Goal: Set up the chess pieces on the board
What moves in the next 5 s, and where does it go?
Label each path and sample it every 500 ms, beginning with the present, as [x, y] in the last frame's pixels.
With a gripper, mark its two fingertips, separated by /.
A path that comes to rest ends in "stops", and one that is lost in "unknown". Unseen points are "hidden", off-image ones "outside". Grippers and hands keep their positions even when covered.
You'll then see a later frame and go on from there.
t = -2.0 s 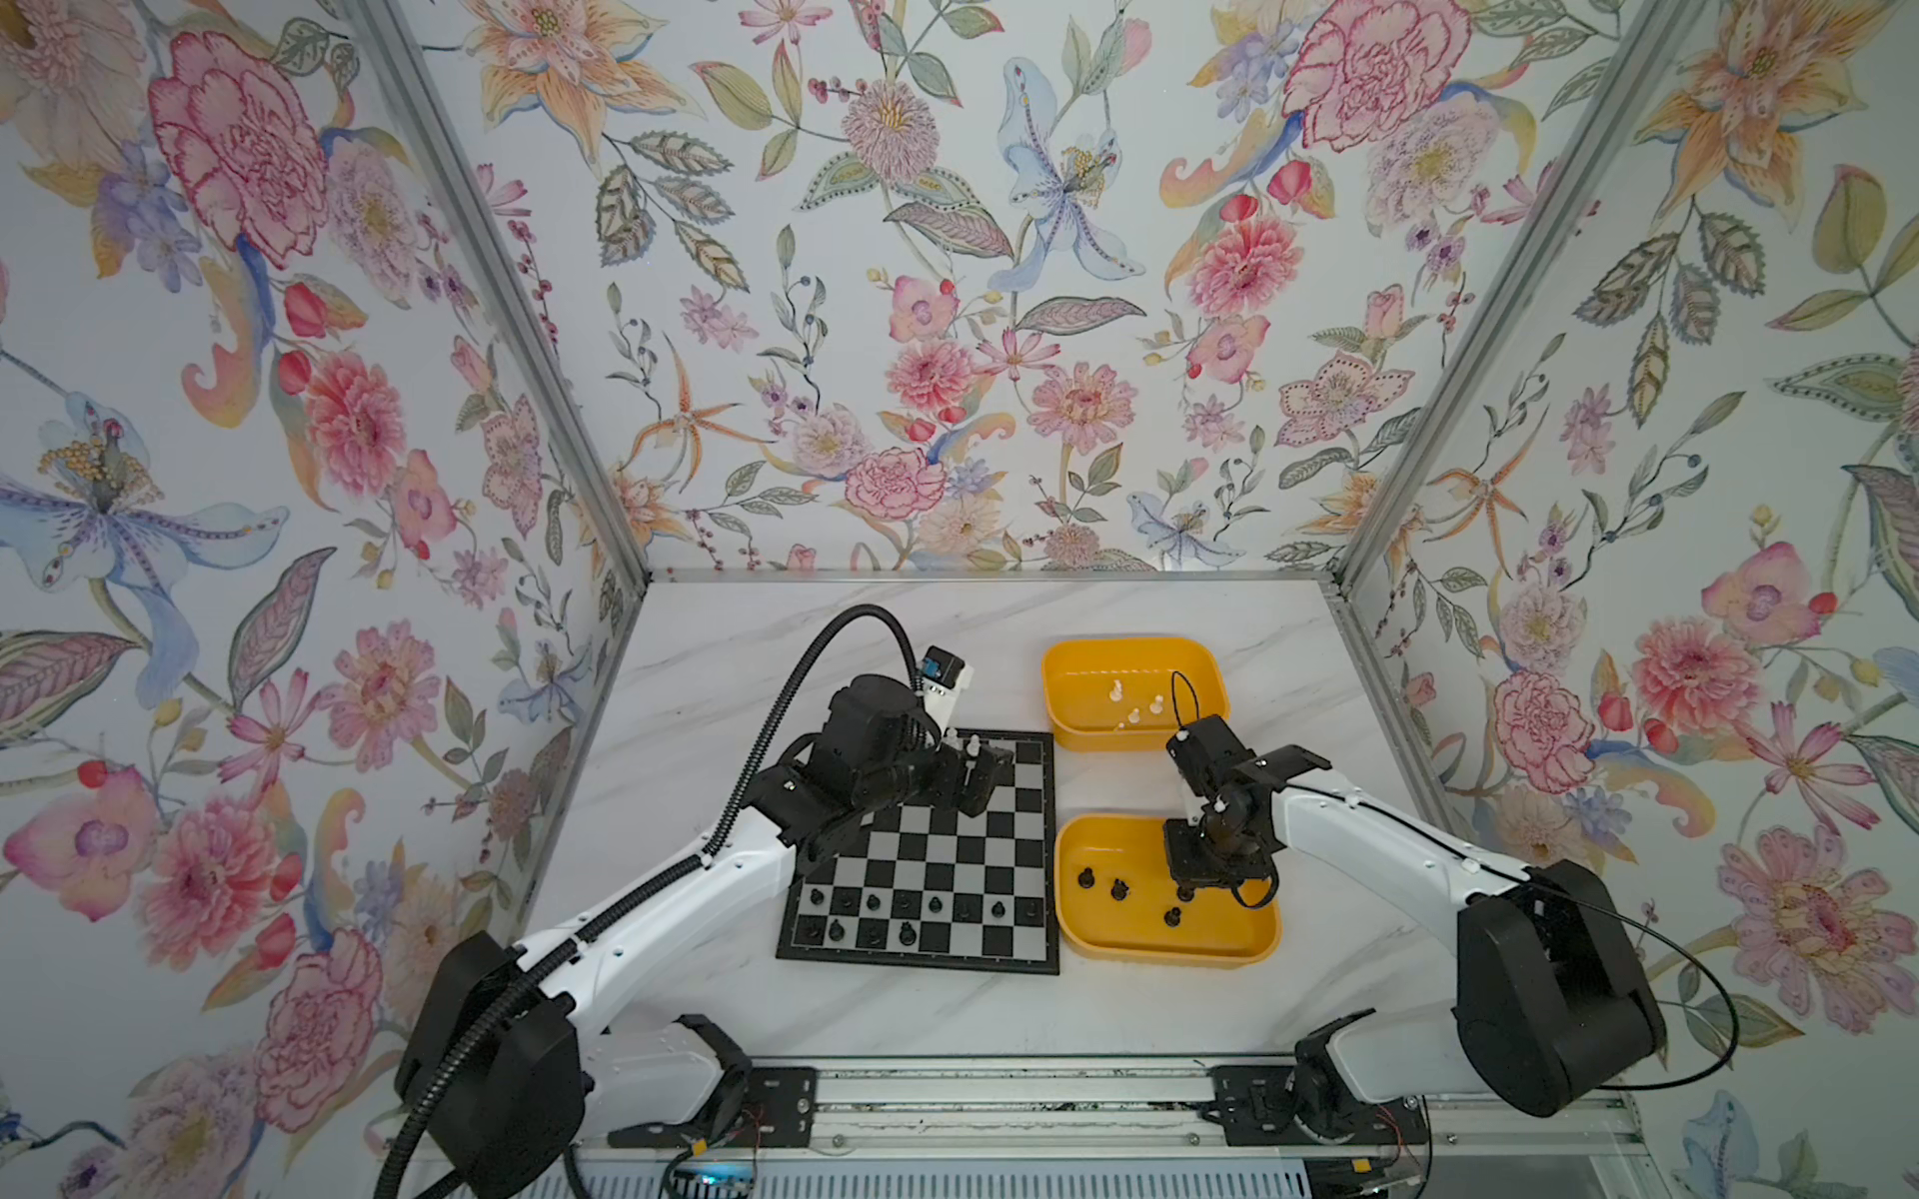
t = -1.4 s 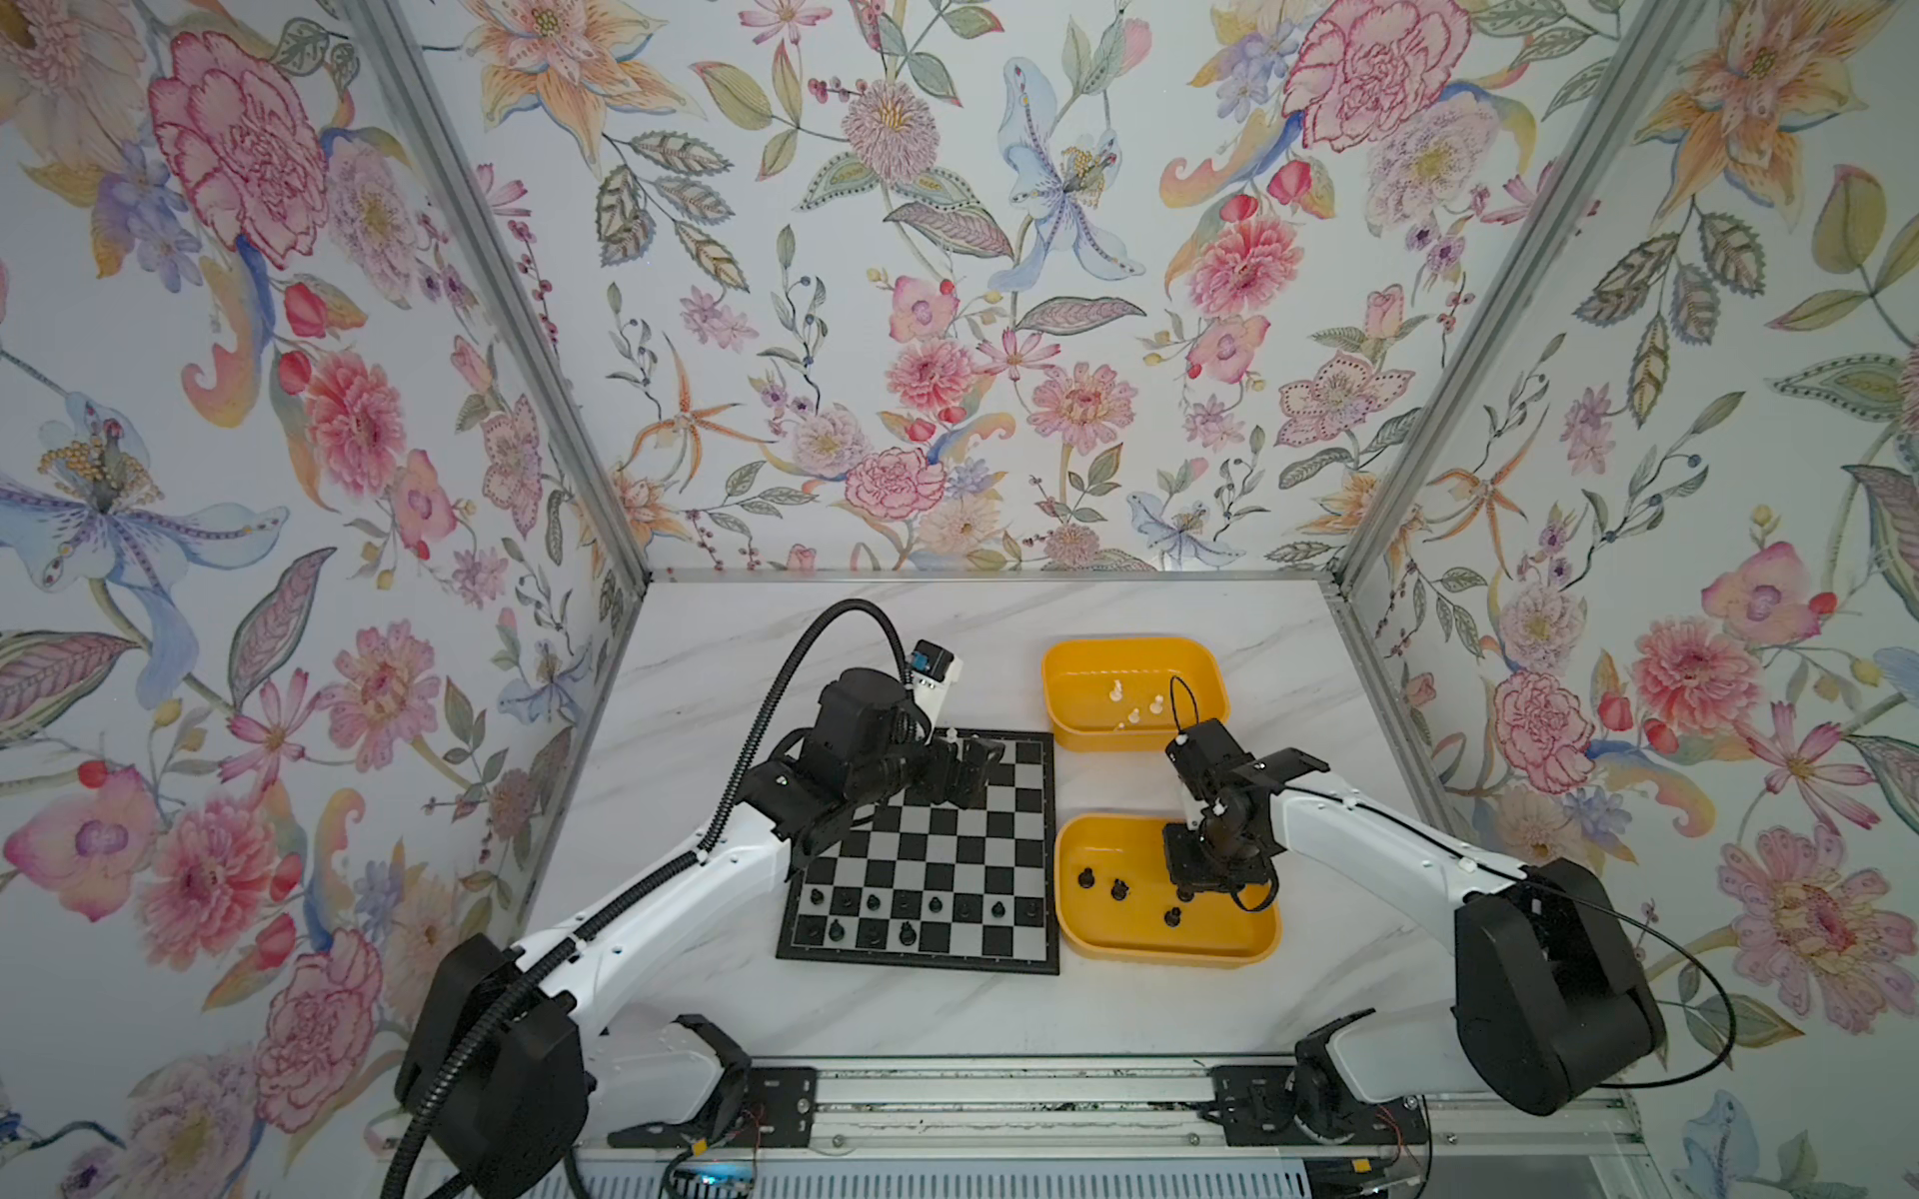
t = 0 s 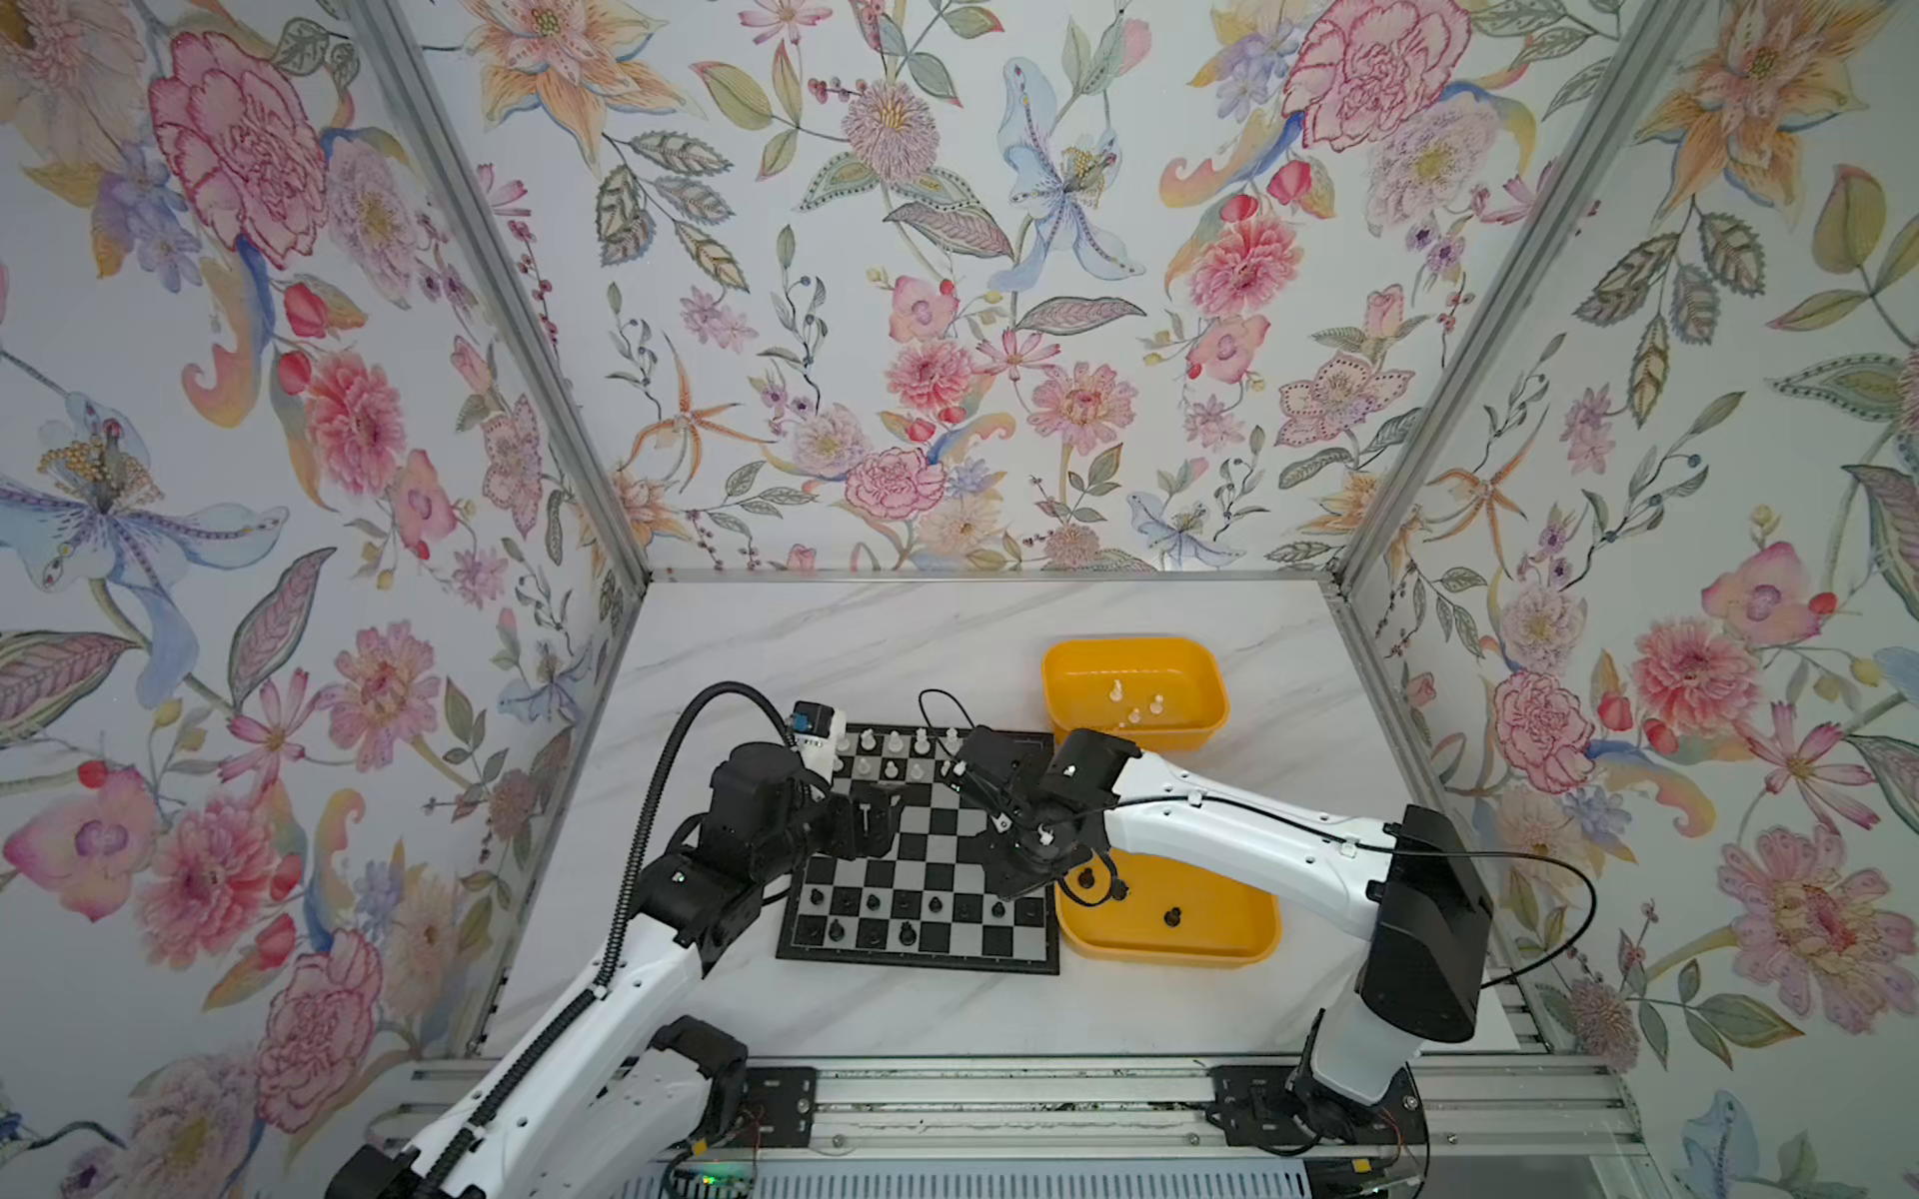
robot's left gripper: [834, 778]/[906, 792] [819, 797]/[891, 804] [786, 787]/[858, 783] [757, 783]/[830, 776] [753, 783]/[825, 774] [748, 781]/[820, 772] [747, 781]/[819, 771] [746, 780]/[818, 770] [819, 774]/[883, 773] [911, 782]/[971, 804] [917, 779]/[978, 803]
robot's right gripper: [1009, 876]/[1018, 872] [949, 928]/[957, 922] [933, 928]/[941, 923] [926, 929]/[934, 924] [928, 927]/[936, 922] [927, 934]/[940, 926] [925, 933]/[946, 919] [922, 885]/[953, 868] [1089, 861]/[1114, 854] [1121, 878]/[1142, 874] [1105, 876]/[1125, 872]

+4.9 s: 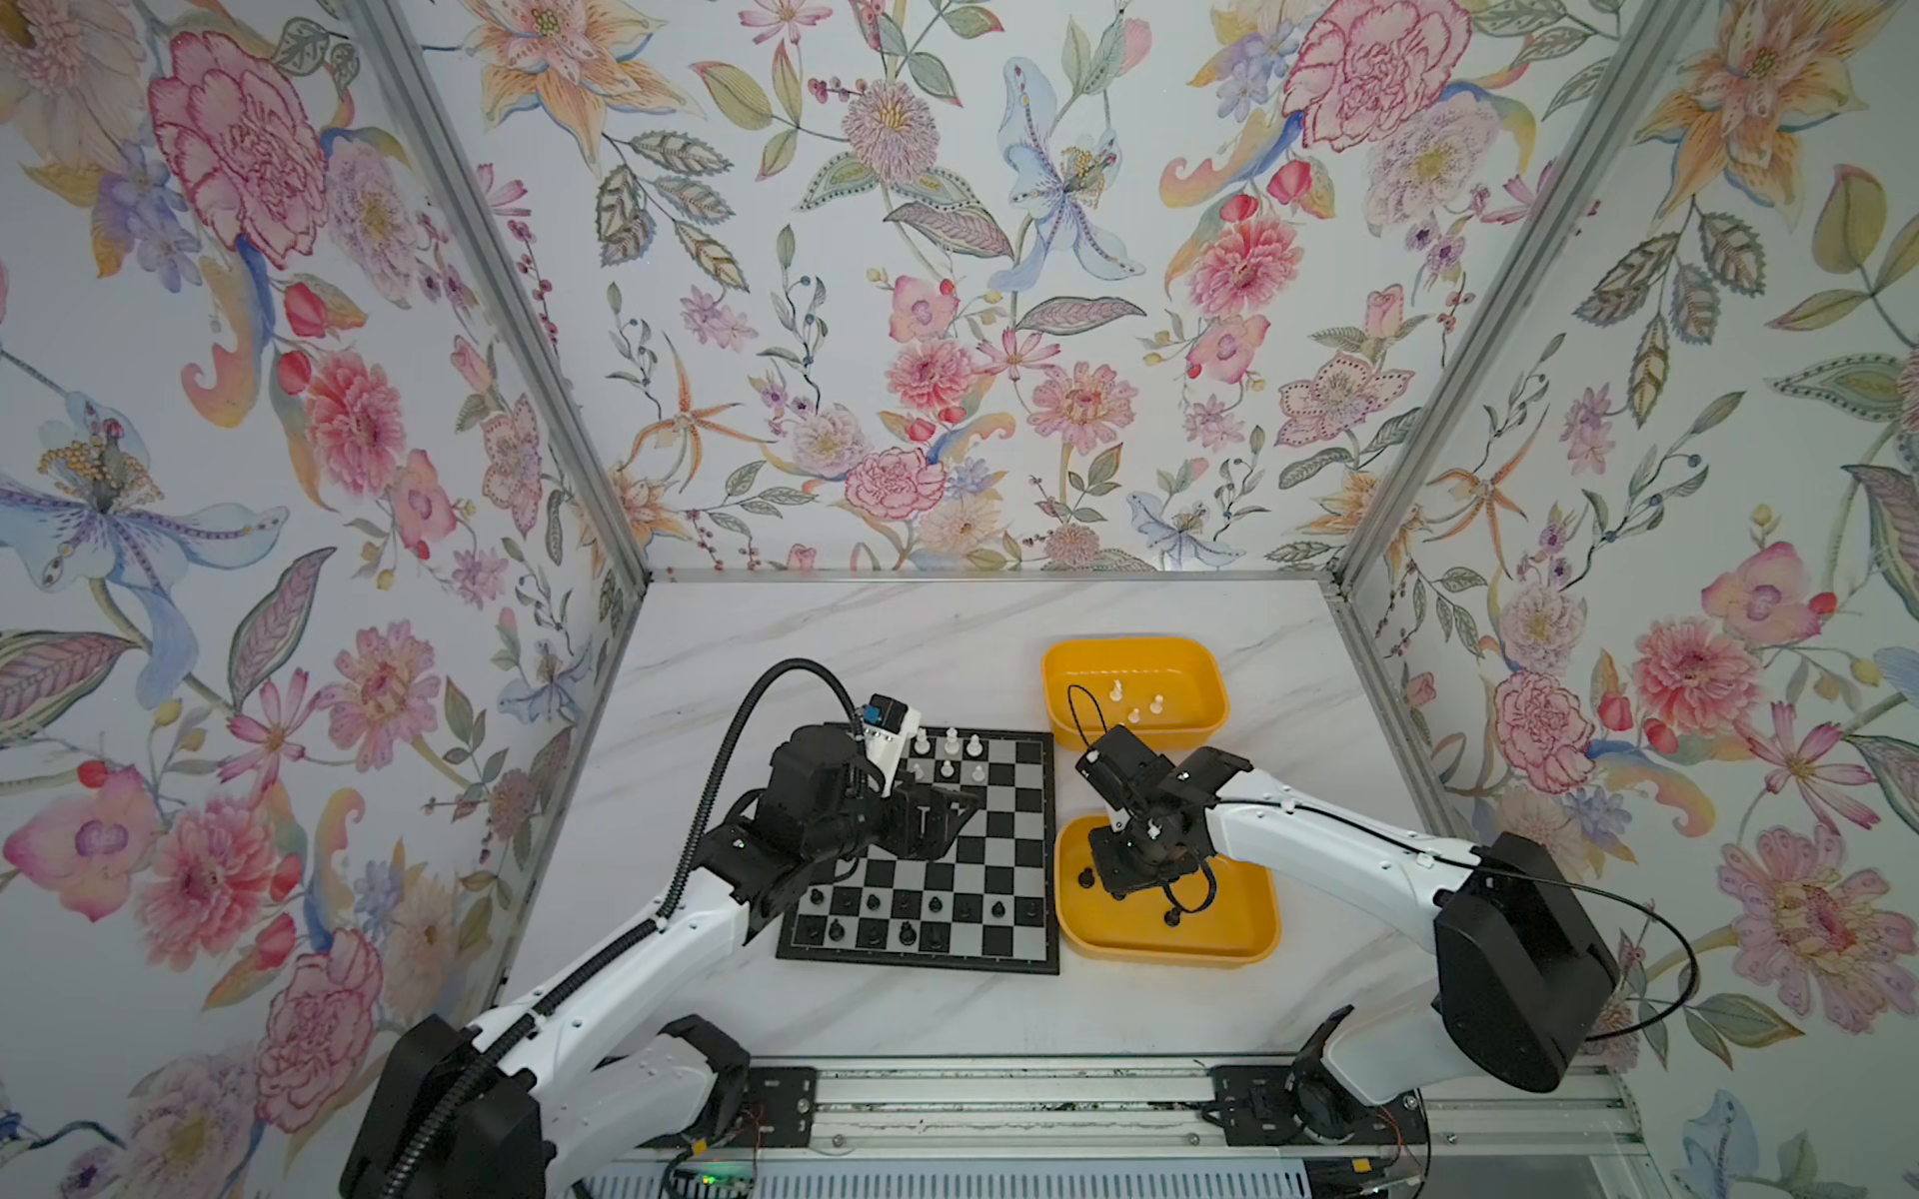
robot's left gripper: [917, 780]/[978, 805] [914, 777]/[972, 801] [912, 783]/[969, 808] [912, 787]/[969, 811] [912, 786]/[971, 811] [912, 787]/[971, 811] [912, 787]/[970, 811] [910, 785]/[969, 810] [851, 769]/[913, 785] [848, 782]/[910, 799] [839, 789]/[901, 800]
robot's right gripper: [1109, 878]/[1129, 874] [1089, 871]/[1108, 867] [1079, 865]/[1097, 861] [1080, 860]/[1099, 856] [1079, 857]/[1096, 853] [1075, 864]/[1089, 860] [1076, 870]/[1088, 867] [1079, 871]/[1086, 870] [1057, 843]/[1063, 841] [1010, 874]/[1017, 871] [974, 911]/[981, 907]

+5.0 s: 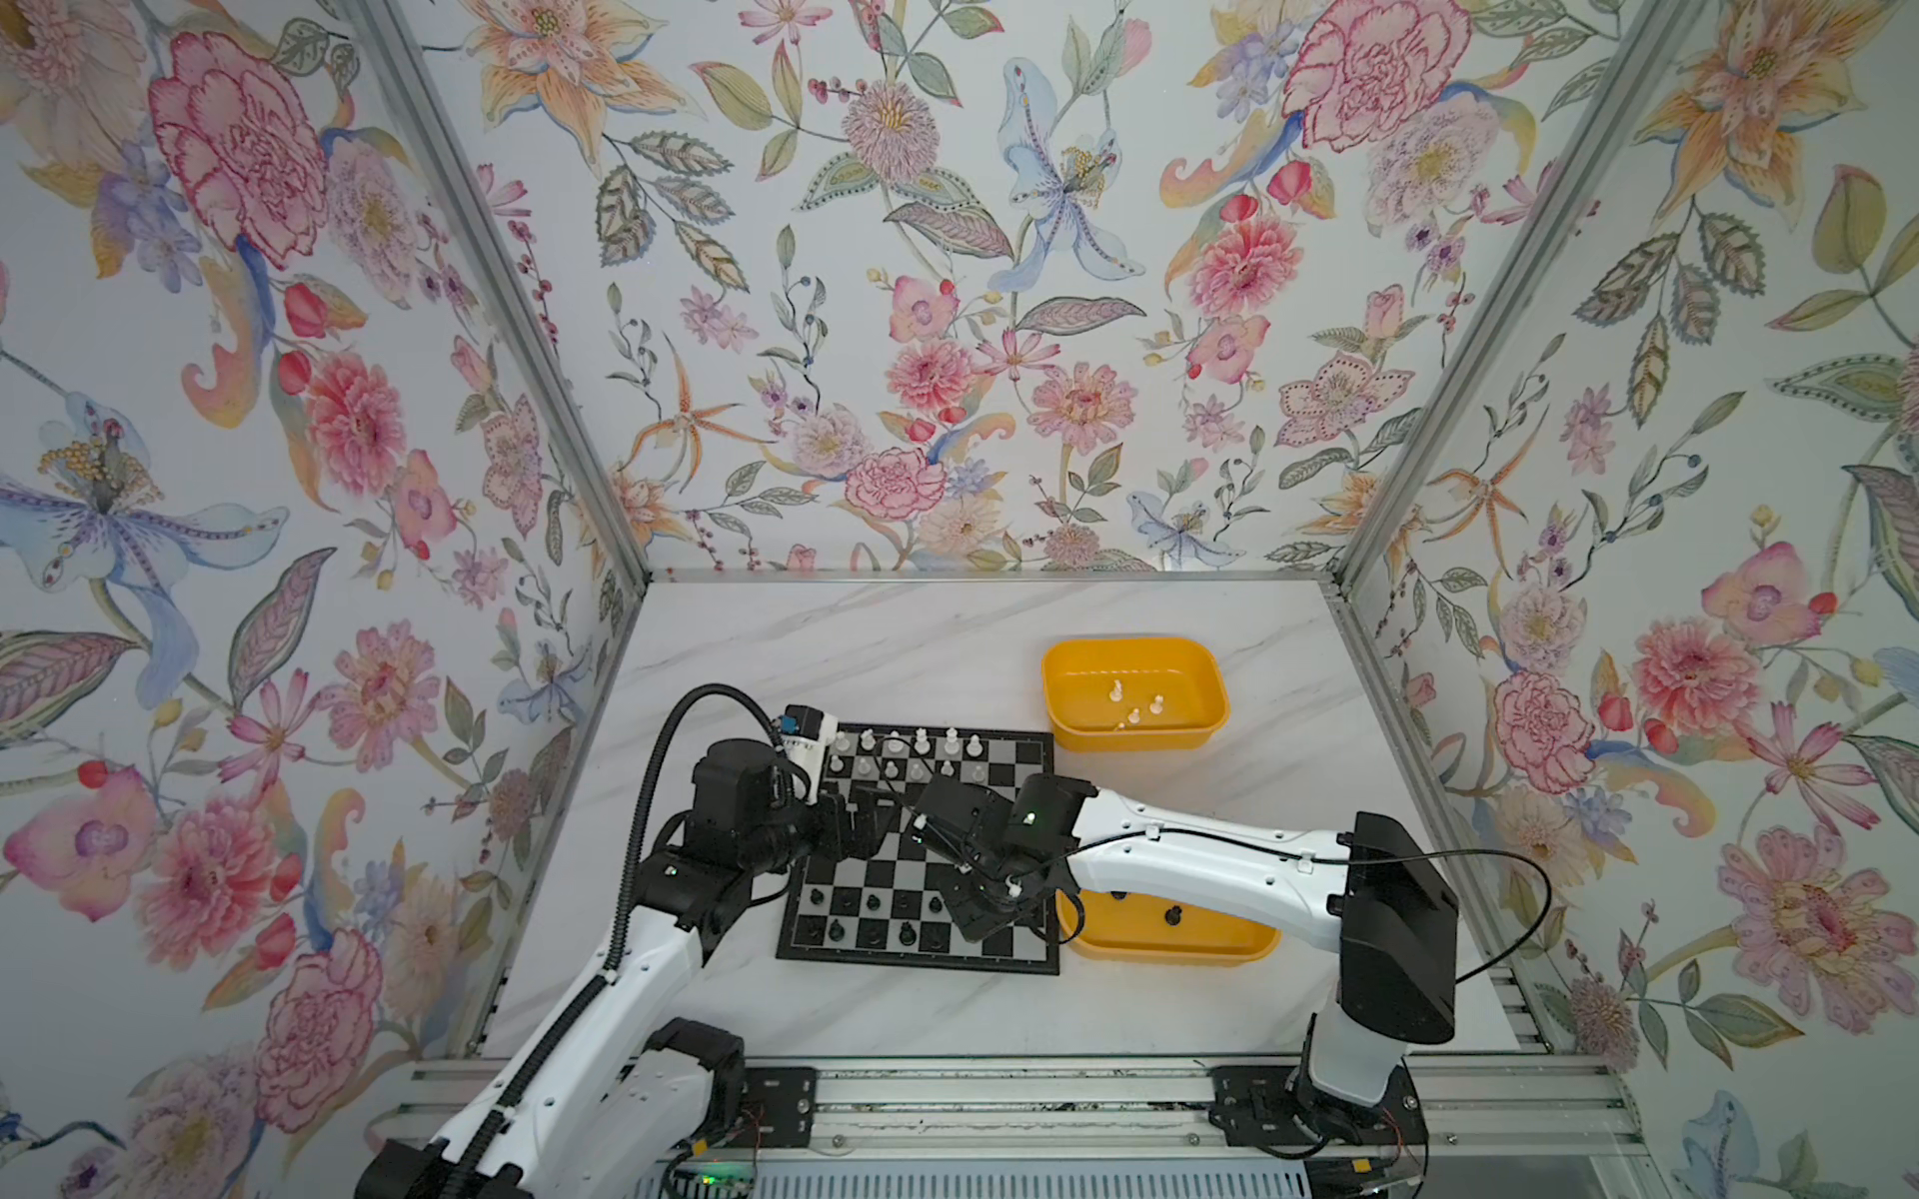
robot's left gripper: [839, 789]/[901, 800] [805, 773]/[869, 776] [804, 770]/[867, 774] [803, 769]/[866, 772] [806, 748]/[870, 752] [973, 747]/[1035, 784] [1100, 791]/[1148, 856] [1100, 831]/[1123, 886] [1118, 854]/[1131, 899] [1126, 872]/[1134, 901] [1126, 874]/[1132, 900]
robot's right gripper: [974, 911]/[981, 907] [966, 927]/[973, 923] [963, 933]/[971, 928] [952, 940]/[979, 925] [986, 870]/[1023, 855] [1140, 853]/[1193, 851] [1217, 841]/[1301, 862] [1229, 846]/[1311, 871] [1232, 855]/[1314, 882] stops

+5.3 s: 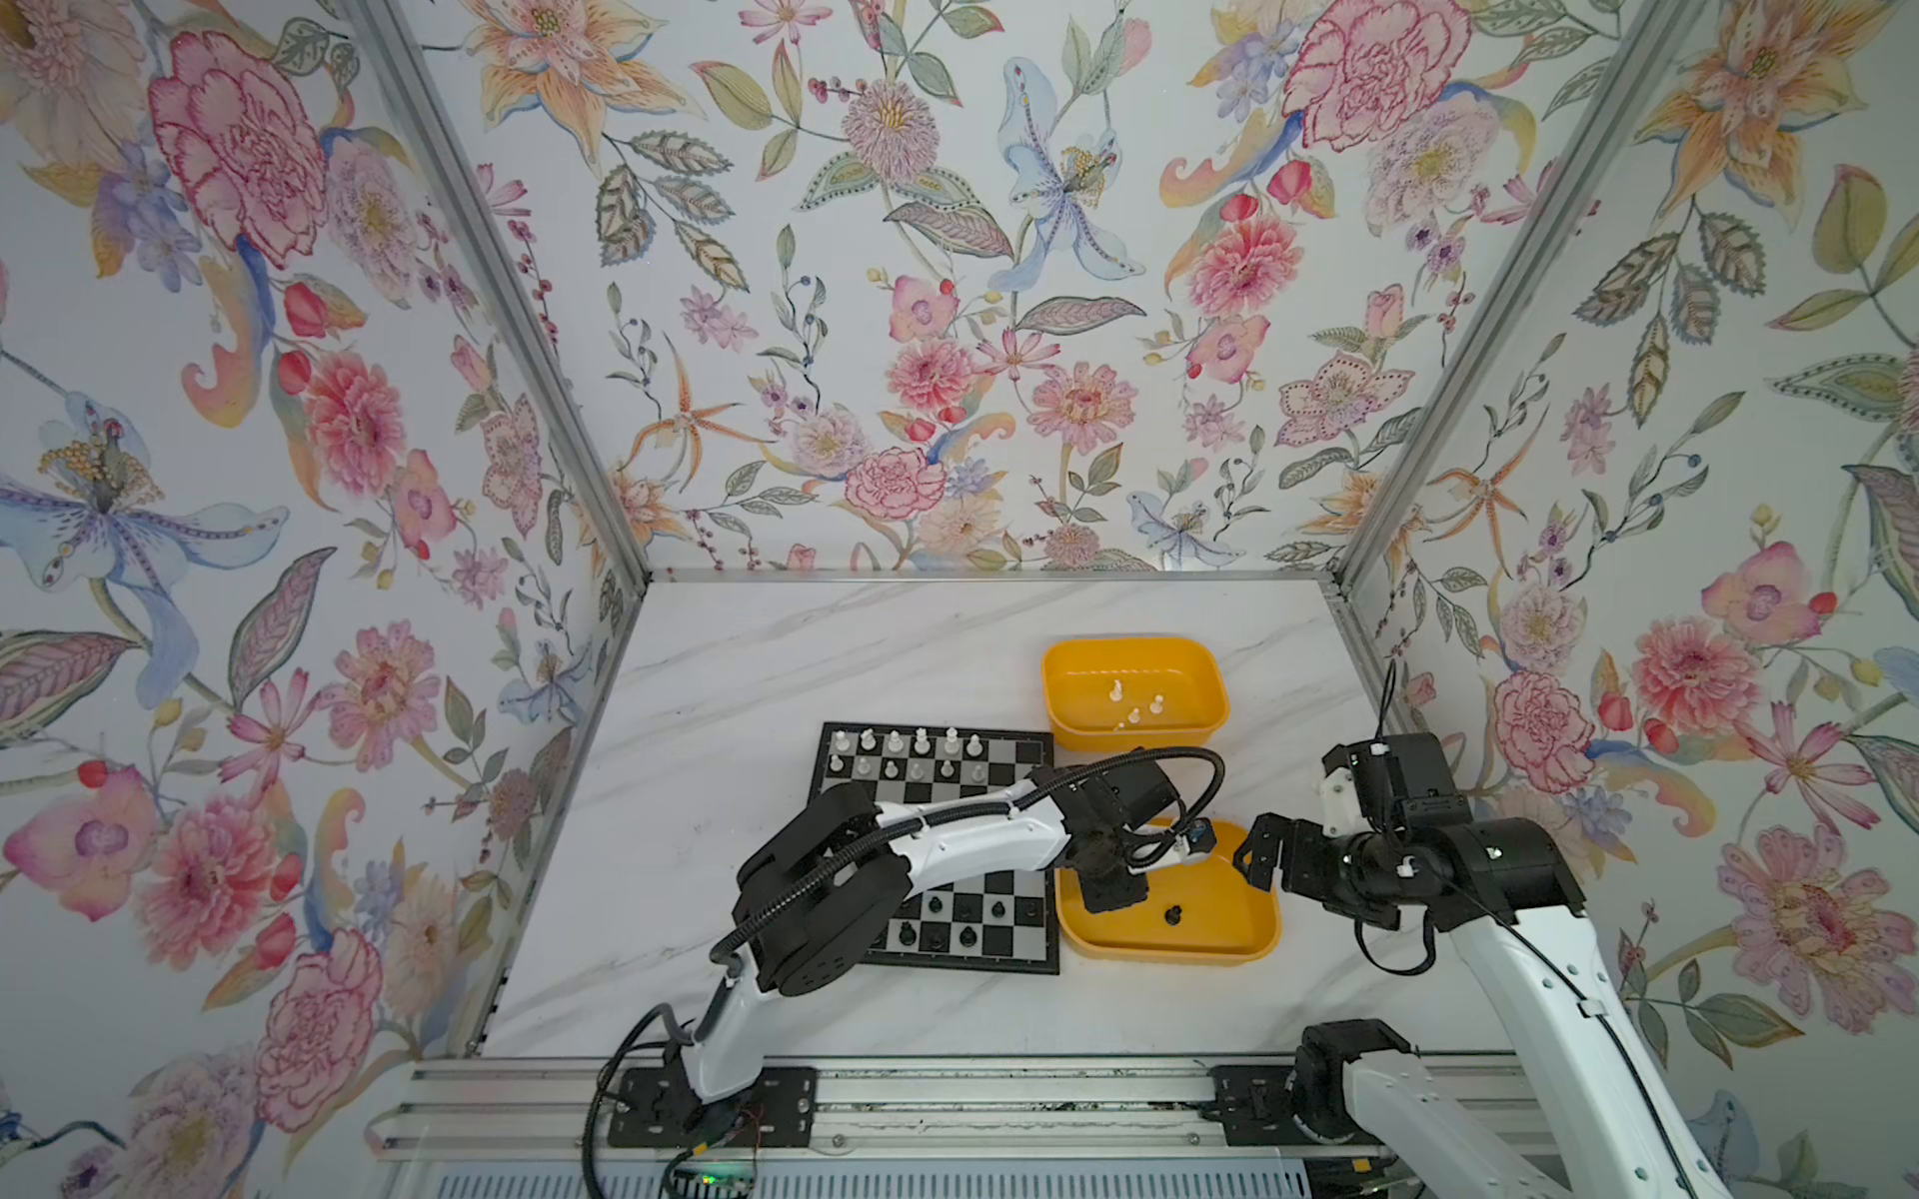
robot's left gripper: [1126, 872]/[1133, 897] [1124, 880]/[1128, 899] [1122, 885]/[1124, 894] [1111, 841]/[1114, 849] [1064, 840]/[1069, 848] [1016, 912]/[1022, 919] [1007, 932]/[1012, 939] [1001, 937]/[1007, 943] [1000, 932]/[1005, 939] [987, 917]/[1017, 953] [1015, 880]/[1047, 918]
robot's right gripper: [1237, 860]/[1320, 888] [1243, 863]/[1326, 893] [1244, 863]/[1327, 894] [1243, 864]/[1326, 893] [1225, 856]/[1303, 881] [1207, 842]/[1283, 858] stops

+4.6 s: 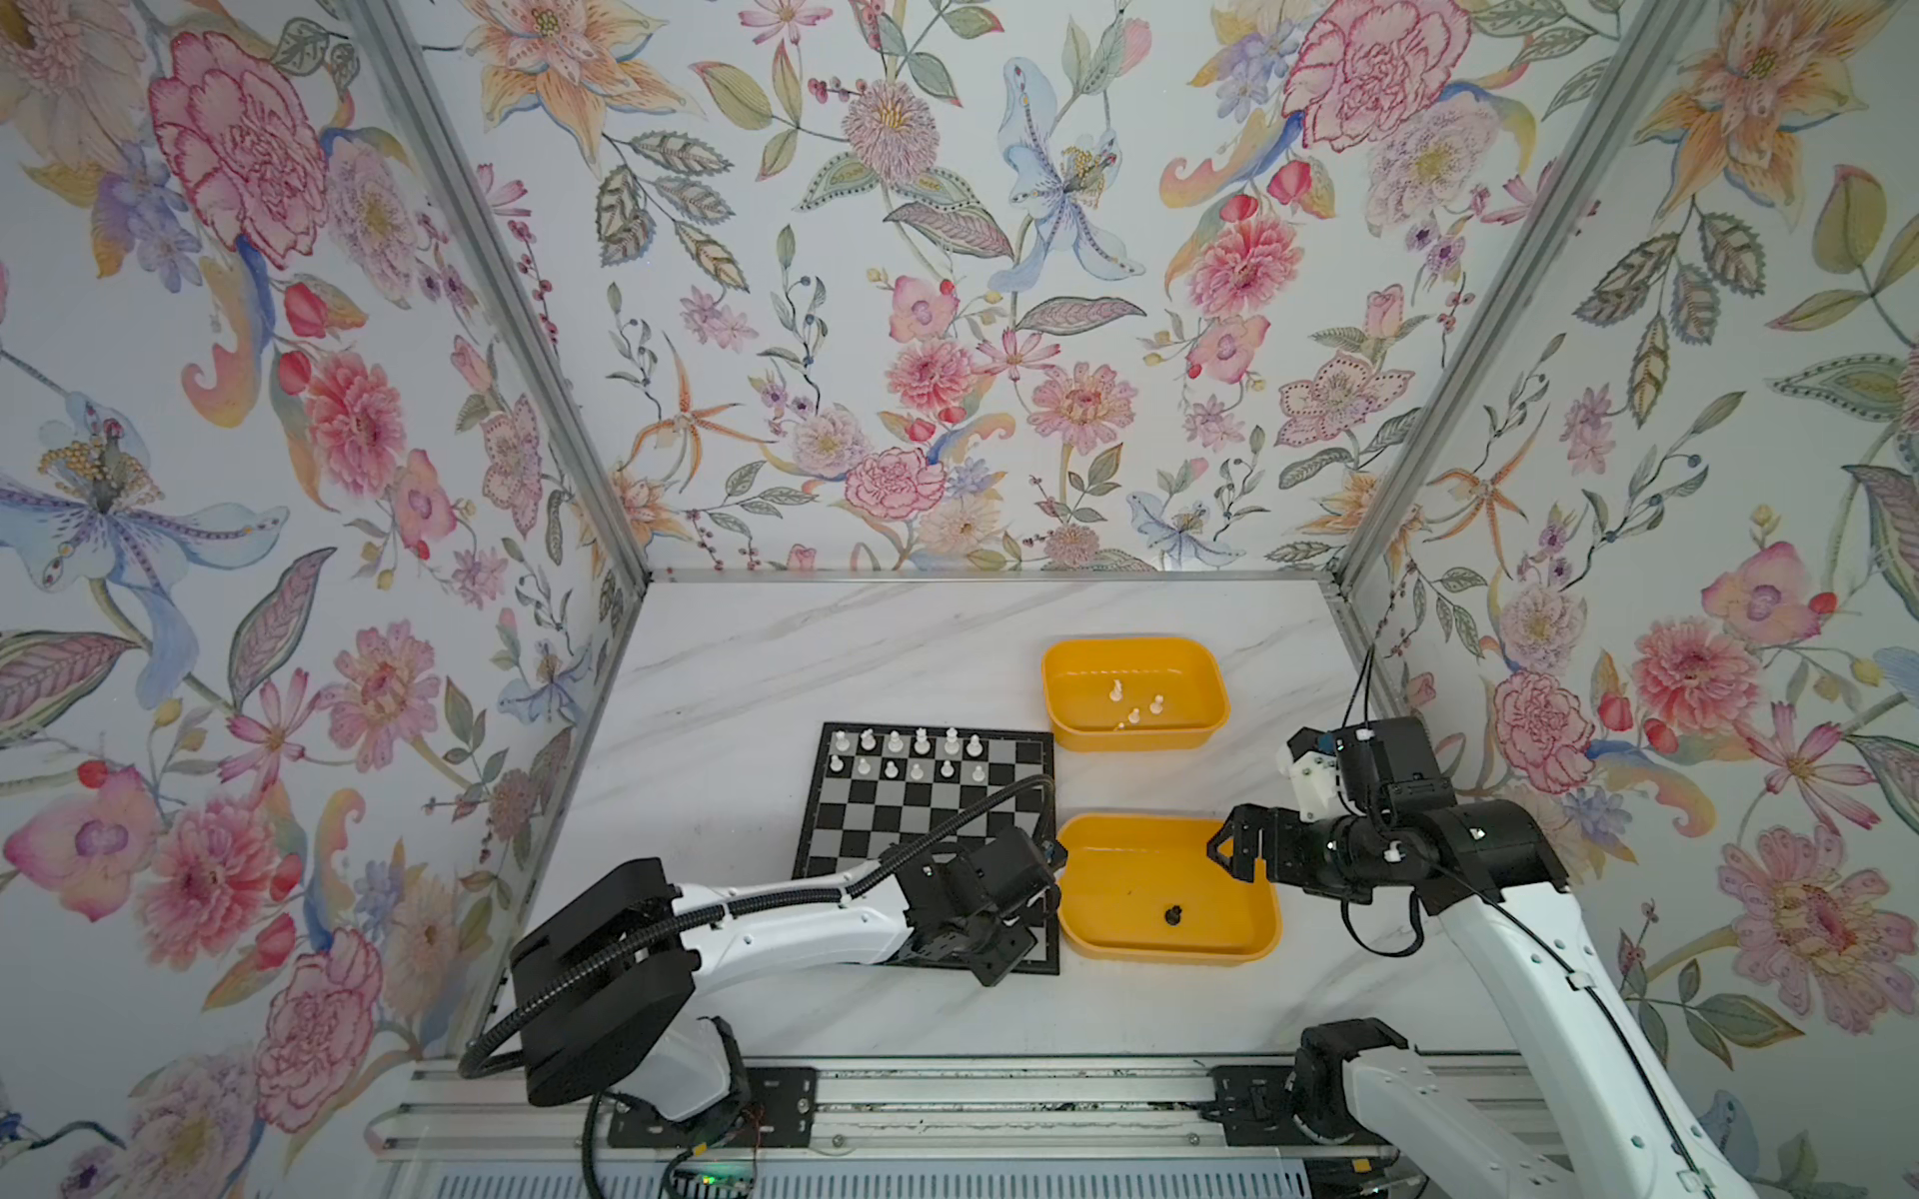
black chess piece: [1172, 914] [1172, 914] [1172, 914] [1172, 914] [1172, 914] [1172, 914] [1172, 914] [1154, 888] [1140, 866] hidden hidden
robot's left gripper: [988, 915]/[1019, 951] [1015, 864]/[1049, 902] [922, 688]/[997, 728] [884, 684]/[951, 709] [875, 691]/[939, 715] [876, 683]/[939, 706] [872, 681]/[936, 704] [853, 682]/[917, 702] [827, 711]/[894, 730] [813, 726]/[880, 744] [809, 732]/[876, 751]
robot's right gripper: [1210, 850]/[1287, 867] [1208, 851]/[1285, 868] [1191, 877]/[1234, 884] [1161, 891]/[1187, 894] [1163, 905]/[1189, 908] [1165, 906]/[1181, 909] [1167, 908]/[1176, 909] [1161, 892]/[1168, 893] [1113, 851]/[1120, 851] [1049, 885]/[1056, 883] [1026, 921]/[1033, 918]

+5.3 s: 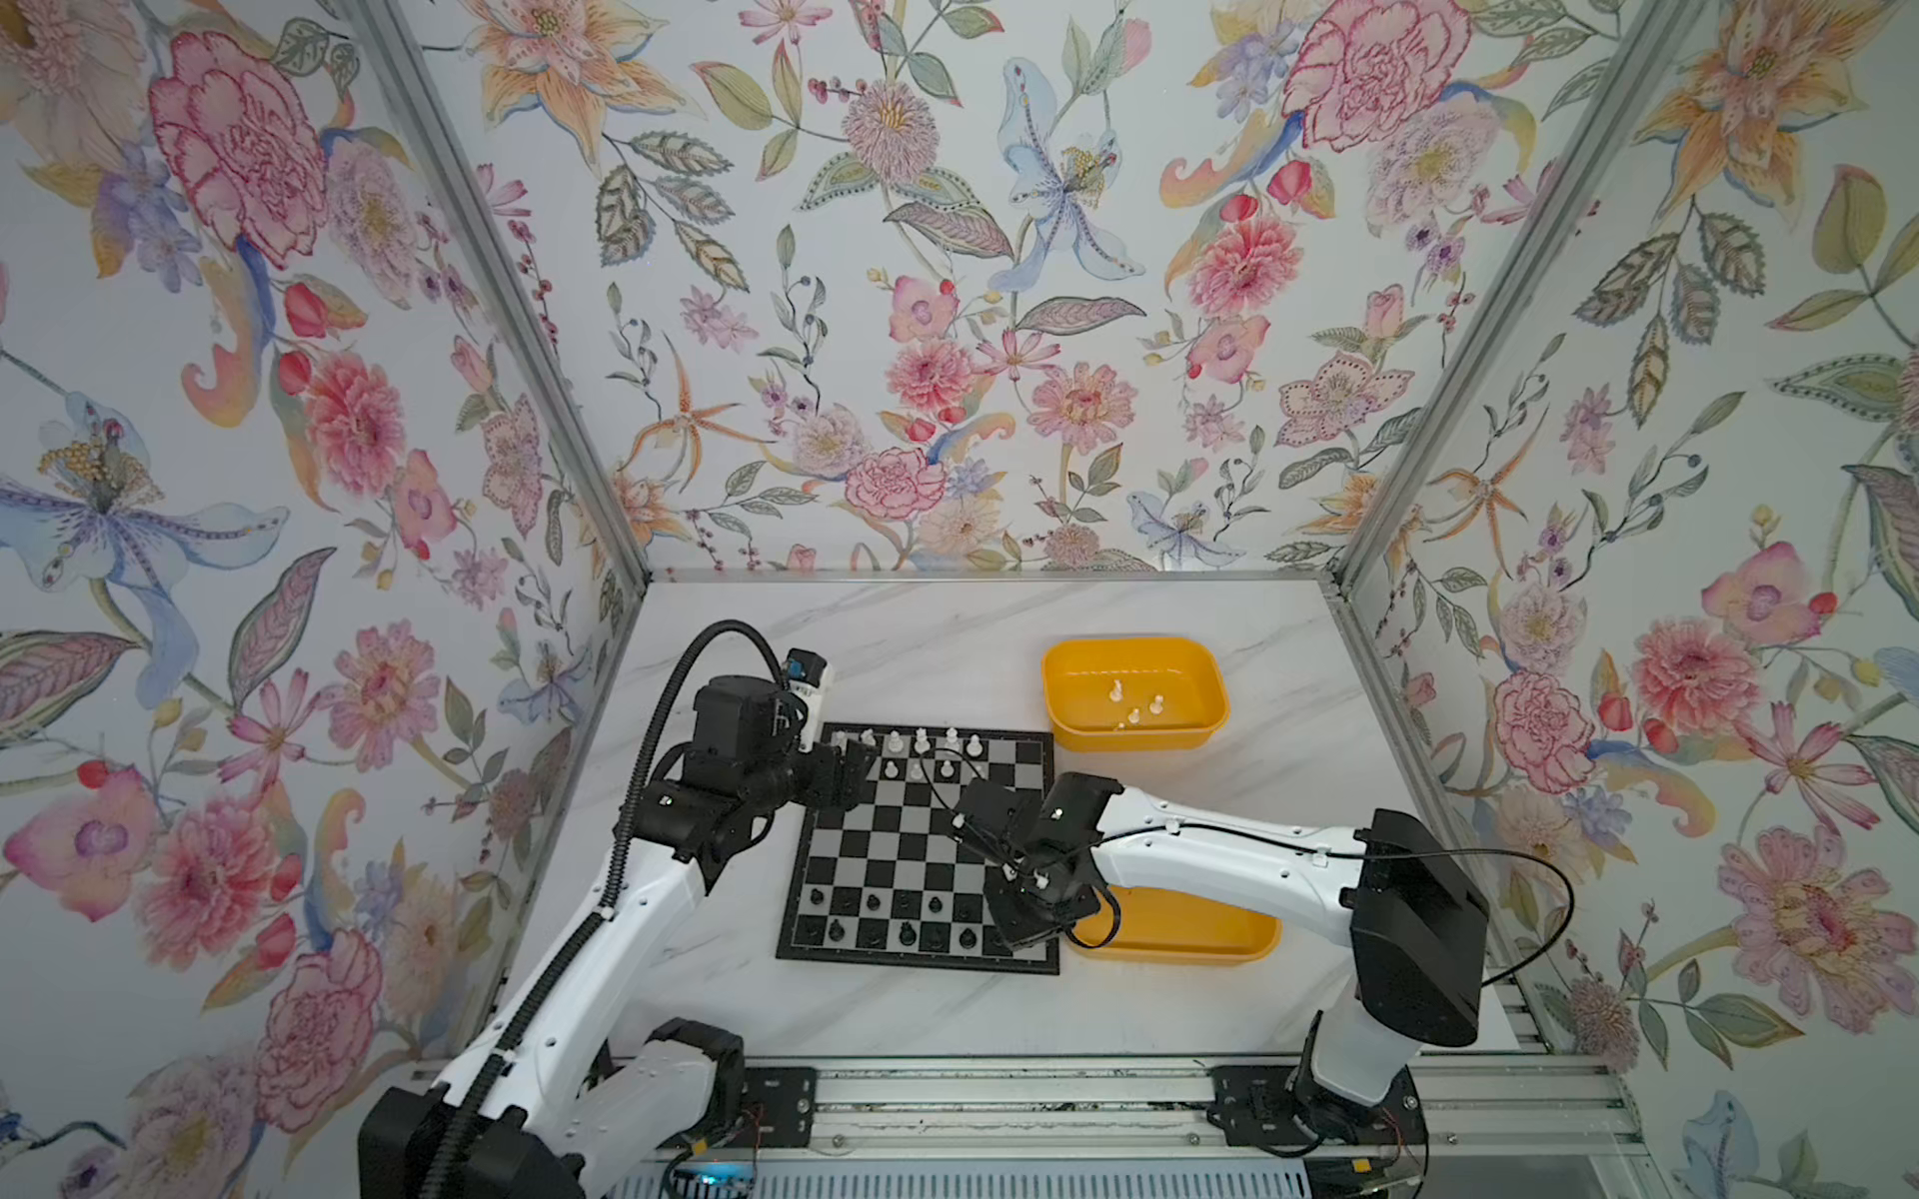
yellow plastic tray: [1166, 887] [1166, 887] [1166, 887] [1174, 887] [1236, 880] [1291, 873] [1319, 868] [1347, 864] stops
robot's left gripper: [806, 735]/[874, 754] [805, 735]/[872, 754] [803, 735]/[870, 753] [801, 736]/[869, 753] [803, 726]/[870, 744] [810, 710]/[877, 726] [814, 696]/[881, 711] [824, 668]/[890, 681] [822, 659]/[886, 670] stops
robot's right gripper: [1023, 932]/[1030, 930] [1024, 941]/[1031, 938] [1024, 940]/[1039, 934] [1021, 922]/[1048, 914] [1082, 914]/[1109, 910] [1194, 853]/[1224, 859] [1171, 748]/[1203, 753] [1141, 699]/[1170, 701] [1131, 695]/[1160, 697] [1129, 700]/[1159, 702] [1120, 715]/[1148, 716]

